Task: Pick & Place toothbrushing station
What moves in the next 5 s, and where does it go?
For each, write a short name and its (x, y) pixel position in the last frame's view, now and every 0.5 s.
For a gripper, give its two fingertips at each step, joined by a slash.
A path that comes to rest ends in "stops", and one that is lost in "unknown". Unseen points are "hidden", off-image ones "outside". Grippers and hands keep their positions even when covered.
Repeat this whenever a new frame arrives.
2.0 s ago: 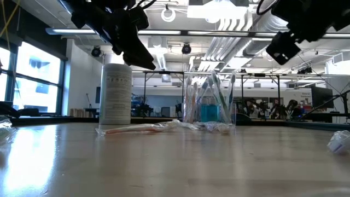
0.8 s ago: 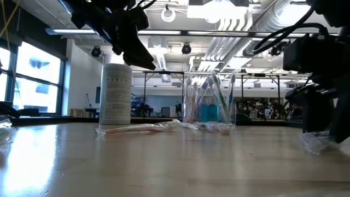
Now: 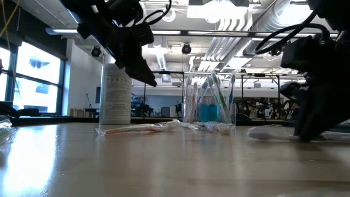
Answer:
wrapped blue toothbrush: (304, 135) (286, 115) (266, 73) (257, 49) (244, 40) (233, 57) (221, 72) (219, 83) (218, 94) (221, 97) (223, 99)
robot's left gripper: (156, 85)/(154, 79) (163, 76)/(160, 67) (166, 73)/(162, 64) (168, 69)/(164, 60) (168, 68)/(164, 59) (170, 63)/(166, 53) (166, 69)/(162, 59) stops
robot's right gripper: (304, 149)/(303, 148) (275, 112)/(274, 112) (252, 61)/(252, 61) (247, 45)/(247, 45) (247, 31)/(247, 31) (227, 47)/(227, 47) (216, 69)/(216, 69) (212, 78)/(213, 78) (216, 86)/(216, 86) (227, 96)/(227, 96) (226, 87)/(226, 87)

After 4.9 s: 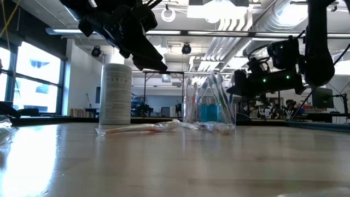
wrapped orange toothbrush: (138, 128) (138, 128) (138, 128) (138, 128) (140, 128) (145, 127) (145, 94) (176, 43) (187, 56) (196, 66) (199, 82)
robot's left gripper: (167, 69)/(162, 59) (164, 71)/(159, 61) (152, 88)/(152, 78) (147, 117)/(152, 112) (145, 137)/(151, 138) (142, 143)/(143, 144) (150, 95)/(151, 96) (180, 43)/(180, 43) (190, 54)/(190, 54) (199, 63)/(200, 63) (202, 77)/(202, 77)
robot's right gripper: (226, 91)/(226, 91) (223, 72)/(228, 76) (223, 47)/(225, 53) (224, 40)/(224, 46) (229, 27)/(225, 35) (233, 16)/(228, 26) (245, 3)/(234, 16) outside/(248, 6) outside outside/(283, 2) outside

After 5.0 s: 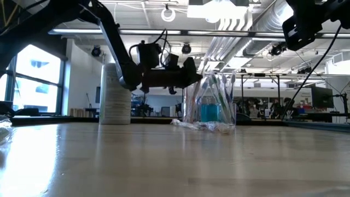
wrapped orange toothbrush: (199, 82) (194, 90) (196, 96) (197, 97) stops
robot's left gripper: (202, 77)/(202, 77) (199, 82)/(199, 82) (201, 90)/(202, 90) (203, 90)/(204, 89) (203, 90)/(208, 85) (204, 81)/(210, 75) (213, 56)/(216, 50) (180, 35)/(172, 25) (58, 63)/(25, 49) (7, 108)/outside (13, 134)/outside
robot's right gripper: outside outside outside outside outside outside outside outside/(271, 7) outside/(256, 16) (258, 0)/(241, 18) (249, 4)/(234, 20)

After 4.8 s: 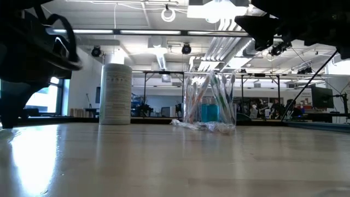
wrapped green toothbrush: (3, 134) (17, 120) (30, 107) (109, 75) (189, 44) (237, 27) (237, 32) (236, 38) (240, 45) (234, 62) (229, 80)
robot's left gripper: (5, 131)/outside (2, 139)/outside (28, 107)/(27, 107) (142, 17)/(142, 17) (210, 6)/(210, 5) (240, 16)/(240, 16) (238, 27)/(238, 27) (236, 39)/(238, 27) (228, 49)/(236, 37) (220, 69)/(229, 58) (219, 71)/(227, 61)
robot's right gripper: (252, 3)/(236, 20) (250, 3)/(234, 20) (250, 3)/(234, 22) outside/(242, 15) outside outside/(222, 9) (227, 0)/(226, 1) (225, 15)/(225, 16) (237, 28)/(237, 28) (231, 43)/(231, 43) (225, 57)/(225, 57)

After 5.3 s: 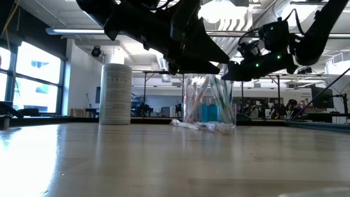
wrapped pink toothbrush: (220, 128) (220, 128) (220, 128) (220, 128) (220, 128) (220, 128) (220, 124) (222, 113) (223, 103) (225, 104) (226, 121)
robot's left gripper: (219, 71)/(227, 61) (220, 69)/(228, 59) (220, 70)/(228, 60) (170, 81)/(175, 83) (152, 90)/(155, 96) (154, 90)/(156, 95) (159, 89)/(163, 91) (158, 92)/(161, 93) (159, 92)/(162, 93) (177, 85)/(180, 93) (195, 50)/(195, 65)
robot's right gripper: (222, 77)/(223, 77) (223, 92)/(224, 92) (222, 91)/(229, 92) (234, 77)/(242, 81) (230, 83)/(239, 91) (218, 105)/(227, 113) (211, 126)/(222, 128) (228, 133)/(232, 133) (232, 115)/(233, 115) (227, 93)/(228, 93) (228, 93)/(228, 93)

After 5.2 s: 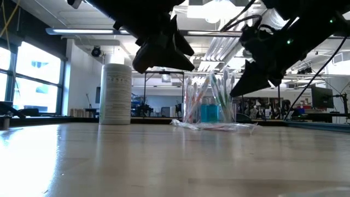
wrapped purple toothbrush: (218, 126) (218, 126) (218, 126) (218, 126) (218, 126) (232, 126) (239, 126) (239, 124) (234, 103) (225, 71) (220, 51)
robot's left gripper: (193, 53)/(193, 67) (192, 56)/(192, 69) (191, 57)/(191, 70) (189, 60)/(189, 73) (185, 68)/(183, 80) (185, 71)/(184, 82) (186, 72)/(185, 83) (185, 73)/(184, 84) (185, 71)/(183, 84) (192, 51)/(193, 66) (195, 45)/(195, 61)
robot's right gripper: (232, 96)/(232, 96) (234, 111)/(238, 110) (231, 118)/(239, 117) (227, 138)/(233, 137) (229, 137)/(230, 137) (235, 130)/(235, 129) (238, 126)/(239, 126) (238, 126)/(238, 126) (236, 107)/(236, 107) (216, 61)/(217, 61) (209, 52)/(209, 53)

